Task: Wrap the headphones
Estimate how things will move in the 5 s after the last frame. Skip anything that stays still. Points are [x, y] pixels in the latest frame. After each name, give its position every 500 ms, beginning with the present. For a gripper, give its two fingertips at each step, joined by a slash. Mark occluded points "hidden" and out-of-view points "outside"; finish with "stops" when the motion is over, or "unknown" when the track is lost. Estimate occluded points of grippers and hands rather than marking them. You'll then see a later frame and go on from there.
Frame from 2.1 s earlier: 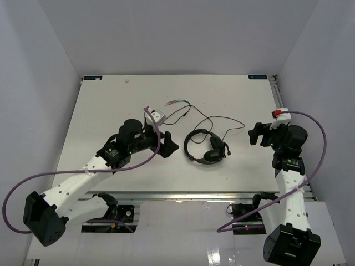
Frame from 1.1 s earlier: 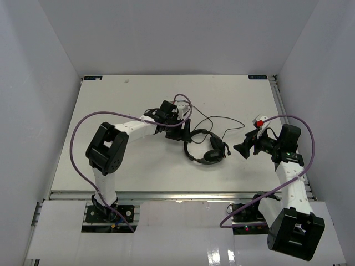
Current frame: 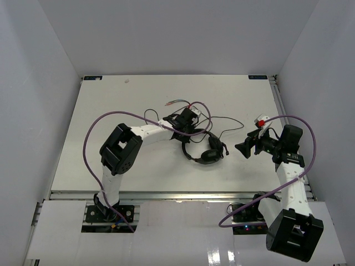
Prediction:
black wired headphones: [204, 147] [194, 145] [193, 145] [198, 137] [206, 77] [188, 48] [183, 57] [183, 85] [190, 96] [195, 87] [199, 112]
robot's left gripper: [185, 139]/[186, 140] [172, 130]/[173, 131] [179, 144]/[179, 144] [185, 132]/[185, 132] [190, 79]/[191, 79] [171, 64]/[172, 64] [160, 74]/[161, 73] [160, 90]/[161, 89] [167, 97]/[168, 97] [173, 98]/[174, 97] [178, 115]/[179, 115]
robot's right gripper: [235, 145]/[247, 134] [233, 147]/[243, 133] [221, 147]/[223, 128] [211, 152]/[212, 134] [193, 141]/[192, 132] [184, 130]/[184, 129] [195, 124]/[196, 124] [210, 116]/[210, 115] [202, 128]/[202, 127] [199, 134]/[199, 134] [207, 120]/[207, 120]

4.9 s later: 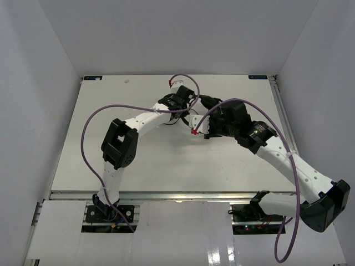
black wired headphones: [202, 110] [189, 115] [199, 88] [203, 98] [207, 93] [209, 95] [202, 113] [198, 122] [199, 132] [202, 133] [211, 115]
robot's left gripper: [180, 113]/[181, 113] [166, 113]/[167, 113] [179, 96]/[180, 95] [186, 109]/[186, 109] [191, 107]/[192, 107] [194, 108]/[195, 107] [186, 120]/[187, 120] [180, 126]/[181, 126] [182, 123]/[183, 124] [185, 121]/[186, 121] [196, 101]/[197, 101]
robot's right gripper: [203, 124]/[203, 124] [213, 118]/[213, 118] [202, 129]/[202, 129] [197, 135]/[197, 134] [198, 138]/[198, 138] [193, 130]/[193, 130] [199, 123]/[199, 123] [210, 117]/[210, 117] [214, 112]/[214, 112] [214, 114]/[214, 114] [201, 125]/[201, 122]

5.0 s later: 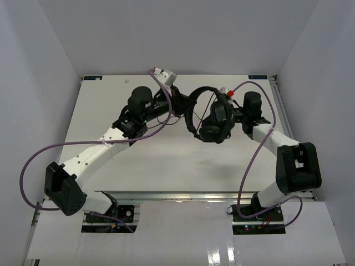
black wired headphones: [211, 115] [217, 70] [214, 57] [180, 41] [166, 57] [160, 66] [179, 119] [182, 131] [180, 128] [178, 118] [177, 121]
robot's left gripper: [196, 101]/[197, 101] [199, 65]/[200, 65] [194, 57]/[195, 56] [159, 52]/[160, 51] [142, 68]/[143, 67] [138, 79]/[139, 78] [159, 115]/[160, 115] [169, 115]/[170, 115] [162, 110]/[162, 110] [155, 102]/[156, 103] [155, 109]/[156, 110]
robot's right gripper: [201, 125]/[201, 122] [189, 134]/[188, 131] [184, 137]/[183, 136] [188, 135]/[188, 135] [196, 138]/[196, 138] [194, 123]/[194, 122] [202, 109]/[202, 109] [202, 112]/[203, 112] [196, 111]/[196, 111] [194, 117]/[194, 117] [203, 110]/[203, 110]

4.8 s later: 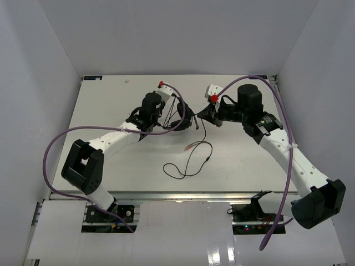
black wired headphones: [177, 114] [178, 130] [180, 137] [183, 136] [189, 126] [194, 97] [183, 67] [171, 63] [171, 97] [178, 126] [185, 130]
robot's left gripper: [153, 102]/[154, 102] [156, 110]/[157, 111] [169, 120]/[169, 121] [168, 116]/[169, 117] [172, 110]/[172, 110] [175, 84]/[176, 85] [163, 55]/[164, 55] [133, 59]/[135, 59] [141, 90]/[142, 90] [158, 115]/[159, 115] [166, 114]/[166, 115]
robot's right gripper: [197, 115]/[198, 114] [202, 108]/[202, 108] [197, 107]/[197, 106] [204, 106]/[204, 106] [198, 110]/[199, 109] [184, 126]/[185, 118] [173, 144]/[173, 144] [178, 140]/[178, 140] [177, 138]/[177, 138] [200, 105]/[200, 104] [194, 111]/[194, 110]

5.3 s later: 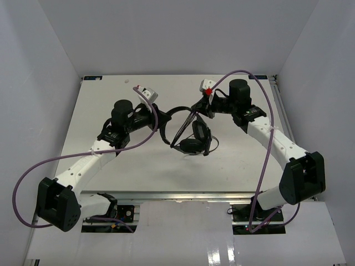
black wired headphones: [187, 132] [193, 114] [197, 98] [198, 87] [195, 83] [188, 73] [180, 68] [173, 70] [164, 78] [161, 79] [162, 82]
robot's left gripper: [172, 117]/[172, 118] [182, 101]/[182, 102] [186, 73]/[187, 73] [181, 72]/[182, 72] [177, 71]/[177, 72] [176, 71]/[176, 71] [153, 64]/[154, 63] [142, 85]/[143, 84] [141, 85]/[142, 84] [139, 85]/[140, 85] [142, 85]/[143, 84]
robot's right gripper: [192, 107]/[192, 107] [192, 120]/[193, 117] [180, 128]/[180, 123] [205, 108]/[219, 103] [200, 137]/[204, 120] [181, 123]/[181, 123] [179, 133]/[179, 133] [185, 133]/[185, 133] [189, 139]/[189, 139] [187, 143]/[187, 143] [181, 146]/[181, 145]

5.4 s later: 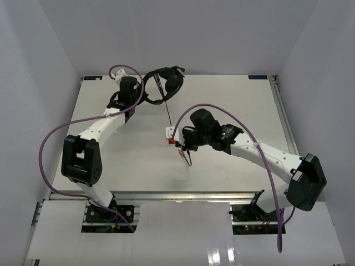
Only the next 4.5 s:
black wired headphones: [163, 84] [170, 115] [181, 131] [189, 142] [191, 138] [194, 138] [196, 122] [188, 106] [185, 111] [185, 115]
robot's left gripper: [144, 93]/[145, 92] [151, 113]/[152, 113] [166, 117]/[167, 117] [178, 126]/[178, 127] [178, 123]/[179, 124] [183, 123]/[184, 124] [182, 112]/[183, 113] [168, 111]/[169, 111] [167, 121]/[167, 121] [157, 125]/[167, 119]
robot's right gripper: [176, 146]/[176, 146] [191, 123]/[191, 123] [199, 115]/[199, 115] [195, 118]/[195, 117] [202, 117]/[202, 117] [199, 120]/[201, 116] [192, 131]/[192, 128] [188, 132]/[188, 132] [184, 138]/[184, 138] [192, 136]/[196, 134]

